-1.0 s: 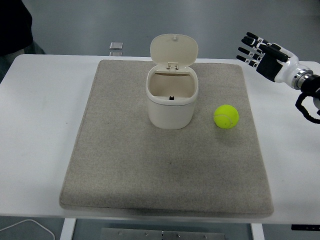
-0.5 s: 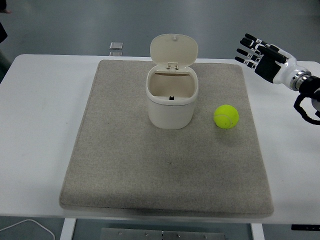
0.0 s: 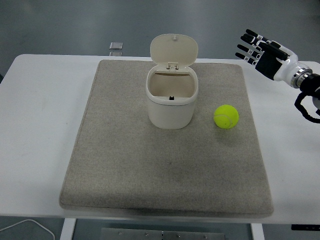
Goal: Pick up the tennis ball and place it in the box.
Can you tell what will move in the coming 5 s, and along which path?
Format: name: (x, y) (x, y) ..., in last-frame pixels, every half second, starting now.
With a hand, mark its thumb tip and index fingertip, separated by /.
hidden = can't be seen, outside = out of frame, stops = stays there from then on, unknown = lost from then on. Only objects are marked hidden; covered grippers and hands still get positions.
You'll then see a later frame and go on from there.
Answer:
black and white robot hand: (259, 44)/(246, 31) (258, 46)/(246, 32) (255, 47)/(244, 25) (245, 58)/(236, 32) (231, 79)/(231, 51) (236, 100)/(225, 68) (236, 115)/(219, 83) (233, 123)/(216, 92) (230, 128)/(213, 97) (229, 129)/(213, 104) (229, 126)/(214, 104)

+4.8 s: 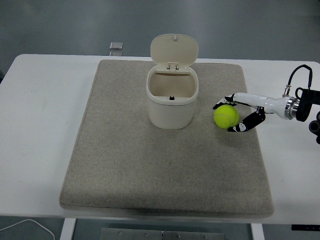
yellow tennis ball: (226, 116) (229, 107) (227, 90) (209, 76) (185, 74) (184, 76) (180, 86) (172, 98) stops
black and white robot hand: (227, 130)/(213, 108) (230, 121)/(215, 99) (228, 105)/(212, 82) (211, 92)/(192, 67) (187, 91)/(168, 67) (185, 91)/(168, 68) (189, 92)/(171, 65) (202, 86)/(183, 56) (224, 68)/(213, 42) (244, 53)/(237, 31) (257, 56)/(243, 32)

